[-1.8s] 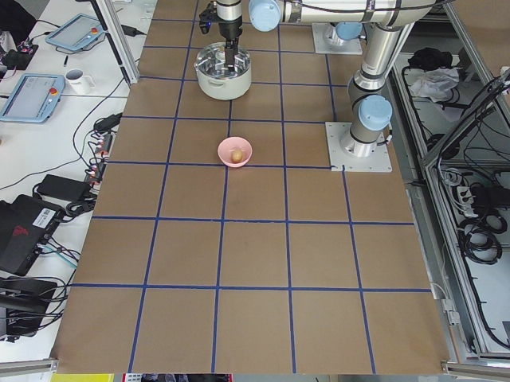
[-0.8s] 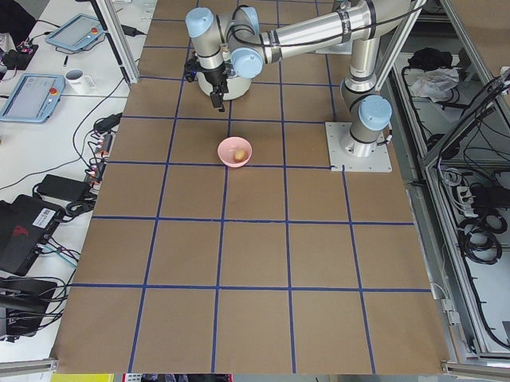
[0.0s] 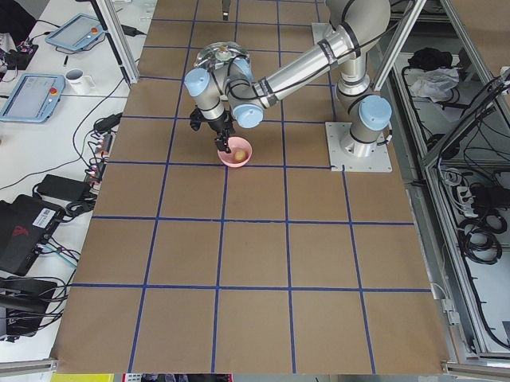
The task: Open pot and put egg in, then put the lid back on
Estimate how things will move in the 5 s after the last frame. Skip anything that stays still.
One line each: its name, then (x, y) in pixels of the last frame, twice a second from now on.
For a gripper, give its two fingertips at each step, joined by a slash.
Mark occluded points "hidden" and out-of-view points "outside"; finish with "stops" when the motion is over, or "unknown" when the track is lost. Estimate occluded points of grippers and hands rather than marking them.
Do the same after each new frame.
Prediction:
brown egg: (238, 155) (238, 155) (238, 155) (238, 155) (238, 155) (238, 154) (238, 151) (238, 148) (236, 124) (233, 93) (229, 63)
glass pot lid: (222, 59) (222, 59) (222, 59) (222, 59) (222, 59) (223, 51) (223, 35) (224, 19) hidden hidden hidden
robot's left gripper: (230, 152)/(233, 135) (232, 161)/(236, 143) (233, 161)/(236, 143) (233, 162)/(236, 144) (235, 163)/(237, 147) (235, 164)/(238, 149) (236, 163)/(239, 151) (237, 157)/(239, 145) (231, 128)/(234, 116) (223, 81)/(225, 70) (223, 60)/(226, 51)
robot's right gripper: (225, 21)/(226, 11) (223, 43)/(227, 33) (219, 51)/(224, 41) (221, 54)/(227, 45) (223, 57)/(227, 49) (222, 55)/(225, 50) (222, 46)/(224, 40) (223, 18)/(225, 12) outside outside outside

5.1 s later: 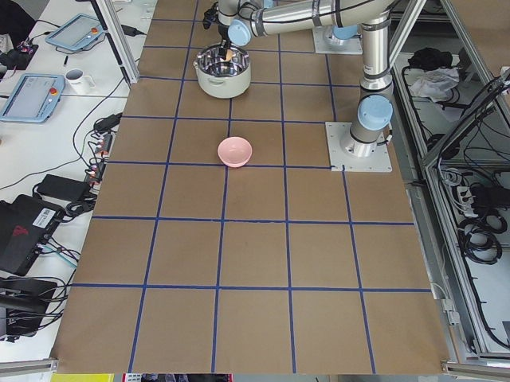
brown egg: (229, 55) (228, 60) (227, 64) stops
glass pot lid: hidden hidden hidden hidden hidden hidden hidden (217, 37) (219, 43) (222, 52) (222, 55)
robot's left gripper: (224, 60)/(228, 50) (223, 63)/(228, 55) (222, 69)/(227, 61) (221, 70)/(228, 59) (225, 55)/(231, 41) (241, 53)/(243, 38) (251, 60)/(252, 44) (249, 72)/(249, 55) stops
robot's right gripper: outside outside outside outside outside outside outside (216, 20)/(219, 15) (220, 41)/(223, 36) (222, 48)/(226, 43) (222, 51)/(226, 46)

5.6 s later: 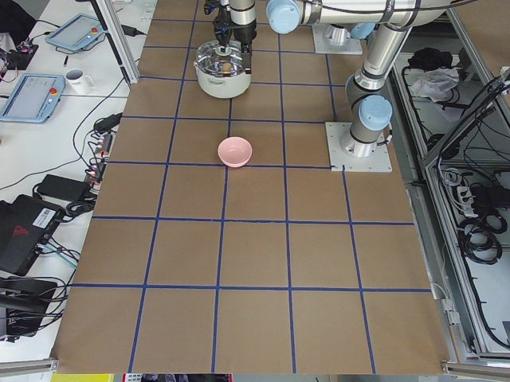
robot's left gripper: (248, 74)/(249, 57) (248, 74)/(248, 57) (248, 74)/(248, 57) (248, 74)/(248, 57) (248, 74)/(248, 57) (247, 74)/(248, 57) (247, 73)/(247, 56) (247, 73)/(247, 57) (248, 68)/(249, 53) (250, 63)/(252, 48) (250, 63)/(252, 48)
robot's right gripper: (222, 53)/(225, 48) (222, 54)/(225, 49) (222, 54)/(225, 49) (221, 52)/(224, 46) (218, 39)/(222, 31) outside outside stops

